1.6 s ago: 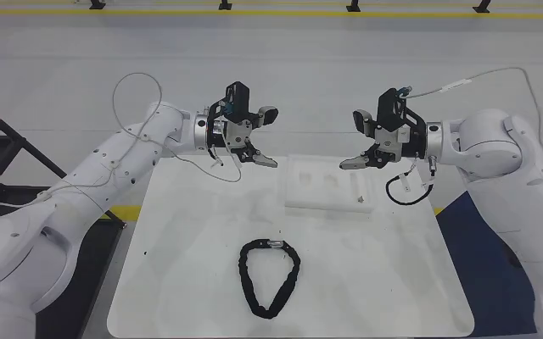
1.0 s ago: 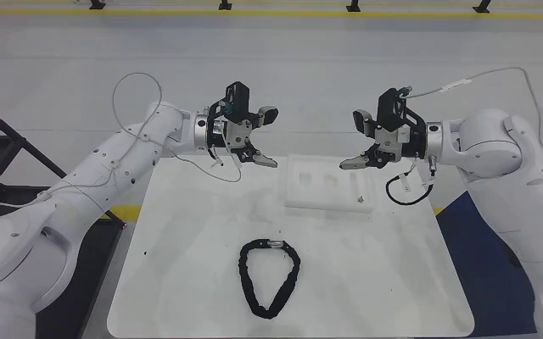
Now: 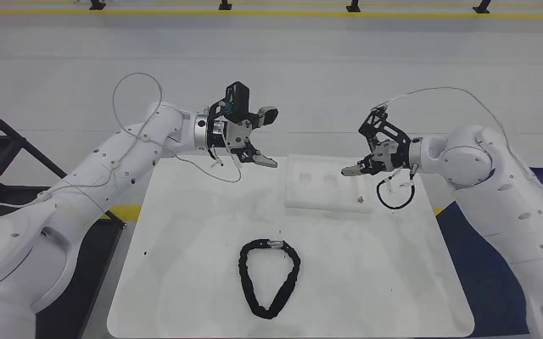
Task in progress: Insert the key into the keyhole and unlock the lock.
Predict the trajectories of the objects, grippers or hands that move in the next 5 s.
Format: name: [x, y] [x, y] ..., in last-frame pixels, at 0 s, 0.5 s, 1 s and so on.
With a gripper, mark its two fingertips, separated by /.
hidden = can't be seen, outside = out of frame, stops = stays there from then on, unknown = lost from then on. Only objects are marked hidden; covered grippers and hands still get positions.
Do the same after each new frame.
small metal key: [361, 199] [361, 199] [361, 199] [361, 199] [361, 199] hidden hidden hidden hidden [346, 174] [354, 164]
robot's right gripper: [342, 176]/[364, 143] [340, 186]/[370, 175] [340, 190]/[374, 192] [340, 190]/[374, 192] [336, 199]/[372, 200] [344, 201]/[365, 201] [352, 204]/[361, 204] [358, 199]/[359, 199] [352, 187]/[352, 187] [341, 176]/[342, 176] [356, 164]/[357, 164]

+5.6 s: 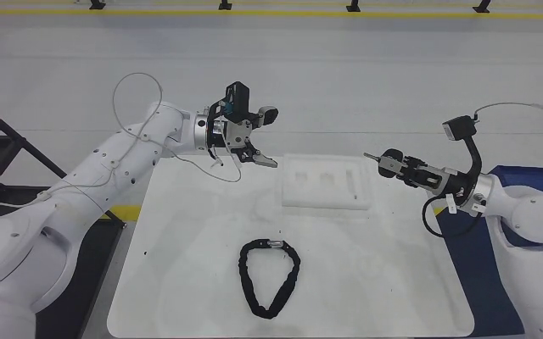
small metal key: [376, 158] [376, 158] [376, 158] [376, 158] [376, 158] [376, 158] [376, 158] [376, 158] [376, 158] [376, 158] [355, 189]
black chain lock: [269, 275] [269, 275] [269, 275] [269, 275] [269, 275] [269, 275] [269, 275] [269, 275] [271, 273] [274, 268] [291, 243]
robot's left gripper: [277, 111]/[277, 167] [276, 135]/[276, 188] [269, 184]/[264, 232] [272, 215]/[262, 261] [274, 220]/[264, 265] [275, 219]/[267, 265] [275, 223]/[269, 270] [277, 229]/[271, 265] [277, 240]/[277, 243] [289, 229]/[289, 230] [309, 214]/[309, 215]
robot's right gripper: [377, 161]/[377, 160] [377, 161]/[377, 160] [377, 161]/[377, 160] [377, 161]/[377, 160] [377, 161]/[377, 160] [377, 161]/[377, 160] [377, 161]/[377, 160] [377, 161]/[377, 160] [377, 161]/[377, 160] [377, 161]/[377, 160] [355, 191]/[356, 191]

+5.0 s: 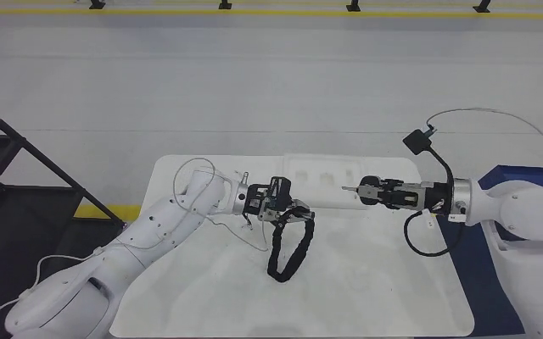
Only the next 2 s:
small metal key: [355, 189] [355, 202] [354, 207] stops
black chain lock: [291, 243] [308, 225] [317, 219] [320, 220] [322, 220]
robot's left gripper: [309, 214]/[309, 215] [325, 201]/[325, 203] [327, 200]/[327, 202] [333, 202]/[332, 204] [334, 195]/[334, 197]
robot's right gripper: [355, 191]/[356, 191] [355, 210]/[355, 209] [355, 208]/[355, 208] [357, 213]/[358, 213] [351, 209]/[352, 209]

